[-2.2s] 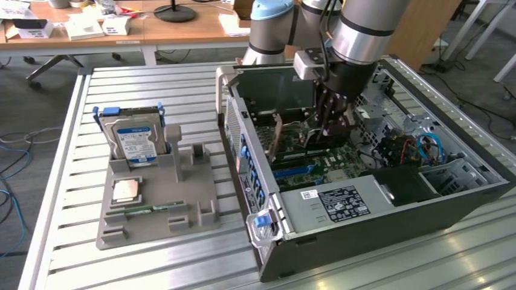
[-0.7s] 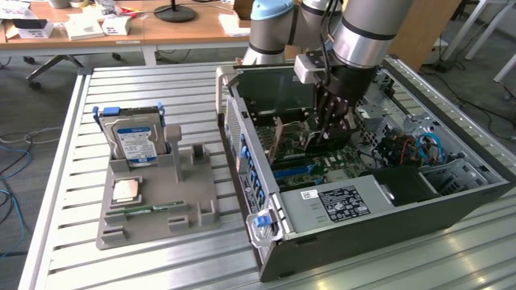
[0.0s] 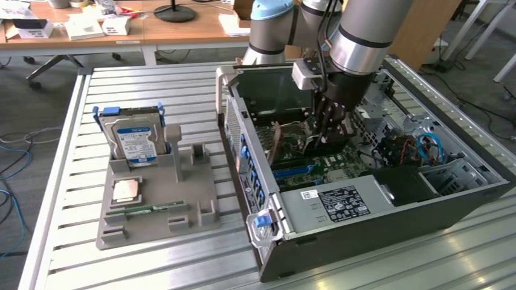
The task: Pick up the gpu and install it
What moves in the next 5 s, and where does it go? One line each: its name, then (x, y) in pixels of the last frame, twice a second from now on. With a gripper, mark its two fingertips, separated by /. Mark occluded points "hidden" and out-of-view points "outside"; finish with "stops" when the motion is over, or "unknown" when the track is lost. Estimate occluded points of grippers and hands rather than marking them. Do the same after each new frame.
black graphics card: (326, 145) (325, 146) (324, 146) (323, 147) (322, 148) (321, 149) (321, 150) (320, 151) stops
gripper: (316, 138)/(319, 145) (315, 139)/(319, 146) (314, 138)/(317, 145) (314, 140)/(317, 147) (313, 142)/(317, 149) (313, 142)/(316, 149) (310, 143)/(313, 149) stops

